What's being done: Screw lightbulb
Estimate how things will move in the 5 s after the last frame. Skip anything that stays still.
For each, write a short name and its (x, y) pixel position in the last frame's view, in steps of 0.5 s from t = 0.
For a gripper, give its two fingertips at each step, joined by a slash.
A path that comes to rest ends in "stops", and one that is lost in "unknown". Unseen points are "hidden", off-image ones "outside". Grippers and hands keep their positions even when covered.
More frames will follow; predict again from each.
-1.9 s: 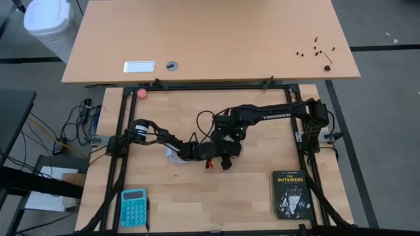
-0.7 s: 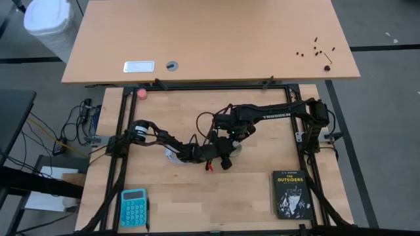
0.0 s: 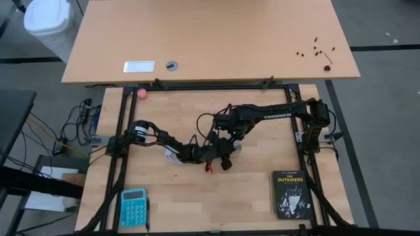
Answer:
robot's right gripper: (228, 149)/(239, 139) (228, 148)/(238, 138) (229, 146)/(239, 137) (231, 143)/(241, 132) (232, 140)/(241, 128) (242, 145)/(239, 129) (246, 142)/(233, 131) (244, 141)/(229, 133) (243, 143)/(229, 135) (241, 143)/(227, 136) (239, 143)/(227, 137)

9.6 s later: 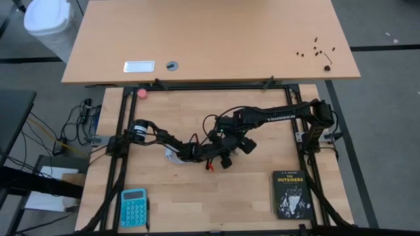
robot's right gripper: (237, 146)/(229, 138) (236, 147)/(229, 138) (233, 148)/(230, 138) (232, 149)/(232, 138) (230, 149)/(234, 140) (230, 151)/(236, 142) (229, 151)/(234, 141) (231, 153)/(235, 139) (232, 150)/(235, 135) (237, 150)/(237, 135) (241, 146)/(236, 131)

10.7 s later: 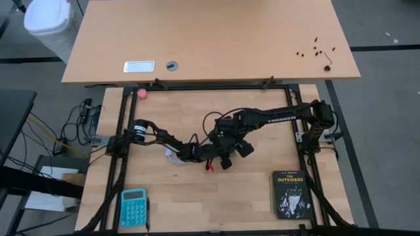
robot's right gripper: (235, 149)/(229, 139) (233, 150)/(230, 140) (232, 151)/(231, 141) (231, 151)/(230, 140) (229, 150)/(231, 140) (229, 150)/(233, 140) (229, 149)/(234, 140) (229, 148)/(232, 135) (229, 144)/(231, 131) (238, 136)/(241, 121) (244, 145)/(248, 132)

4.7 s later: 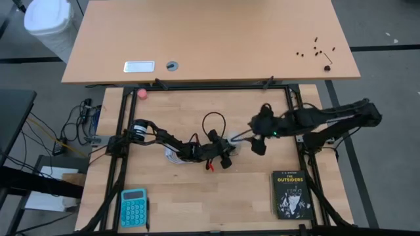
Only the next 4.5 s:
robot's left gripper: (231, 141)/(235, 147) (231, 140)/(235, 147) (231, 140)/(235, 147) (231, 140)/(235, 147) (233, 144)/(236, 150) (233, 145)/(236, 152) (234, 147)/(236, 154) stops
robot's right gripper: (244, 139)/(248, 125) (241, 147)/(245, 135) (232, 146)/(235, 134) (229, 149)/(230, 137) (234, 150)/(231, 139) (237, 149)/(233, 137) (235, 153)/(231, 141) (235, 156)/(228, 145) stops

